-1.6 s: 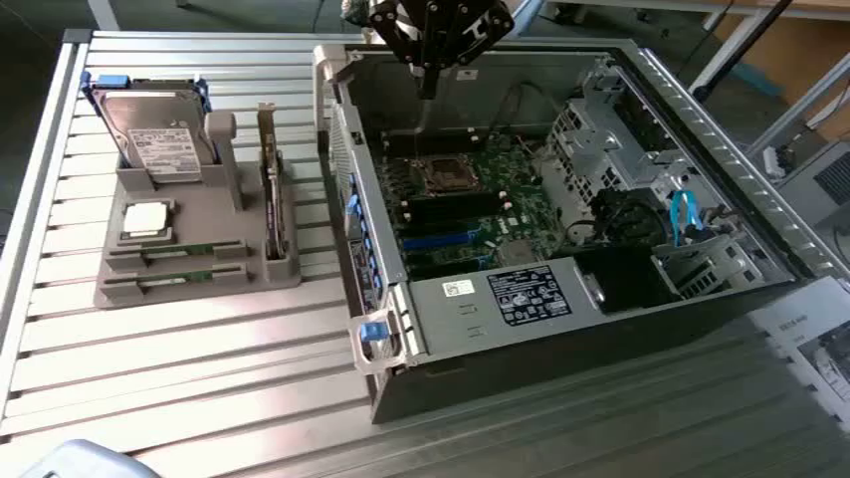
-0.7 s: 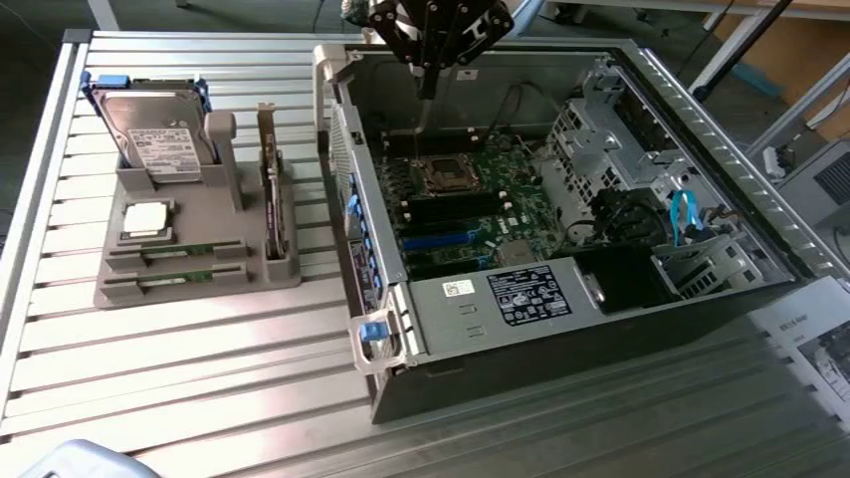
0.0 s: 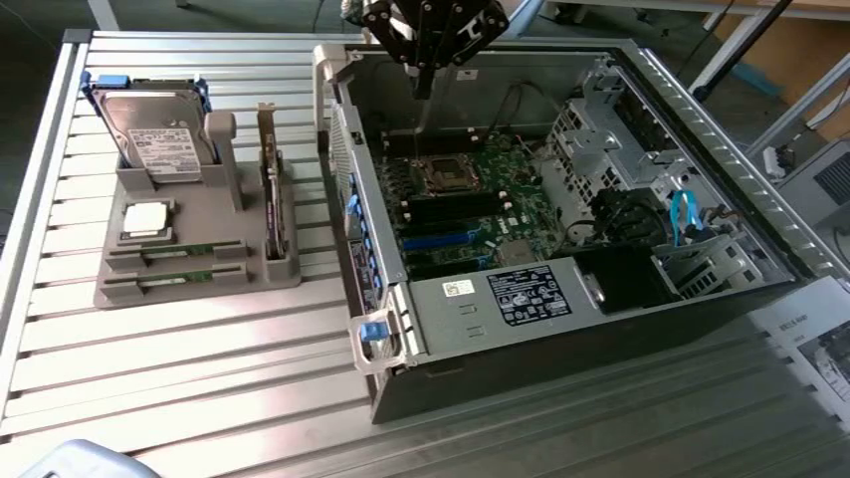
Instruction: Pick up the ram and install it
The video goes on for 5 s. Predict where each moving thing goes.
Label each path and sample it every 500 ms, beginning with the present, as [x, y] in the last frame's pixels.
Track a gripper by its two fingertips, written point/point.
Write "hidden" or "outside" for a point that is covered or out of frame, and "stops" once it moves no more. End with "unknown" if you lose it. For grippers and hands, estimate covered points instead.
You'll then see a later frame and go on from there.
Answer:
gripper: [421, 94]/[421, 94] [414, 94]/[414, 94] [405, 95]/[405, 95] [395, 95]/[394, 95] [384, 95]/[384, 95] [375, 96]/[374, 96] [364, 96]/[364, 96] [353, 96]/[353, 96] [342, 97]/[342, 97] [331, 97]/[331, 97] [320, 97]/[320, 97]

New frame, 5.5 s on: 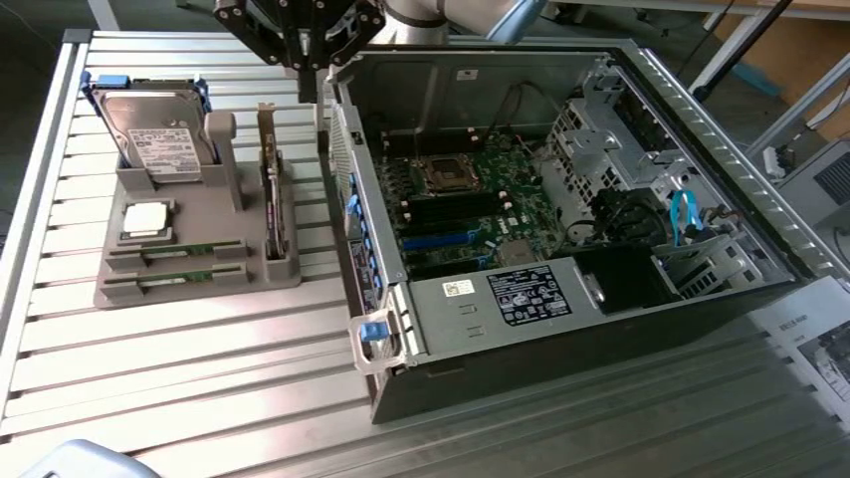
gripper: [310, 98]/[310, 98] [300, 98]/[300, 98] [290, 98]/[290, 98] [279, 99]/[279, 99] [267, 99]/[266, 99] [254, 99]/[254, 99] [241, 100]/[241, 100] [228, 100]/[228, 100] [216, 100]/[215, 100] [204, 101]/[203, 101] [191, 101]/[191, 101]

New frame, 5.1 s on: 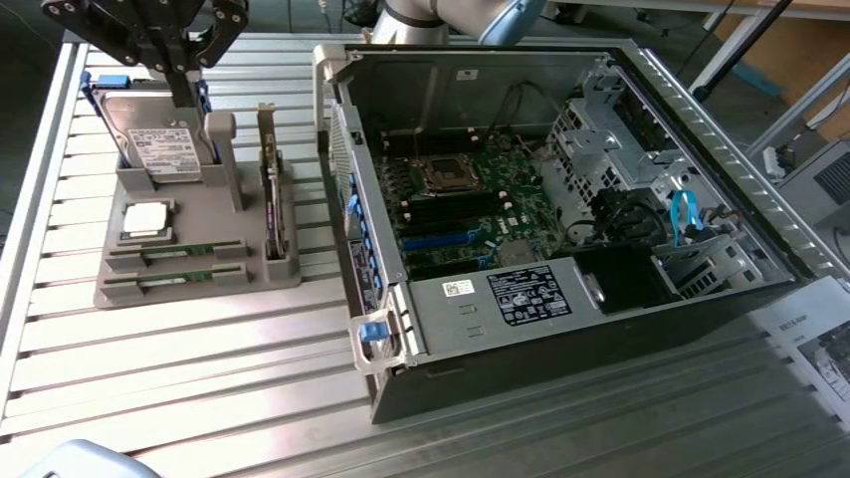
gripper: [189, 101]/[188, 101] [177, 102]/[176, 102] [165, 102]/[165, 102] [162, 102]/[161, 102] [161, 102]/[161, 102] [161, 104]/[161, 104] [161, 106]/[161, 106] [161, 109]/[161, 109] [161, 112]/[161, 112] stops

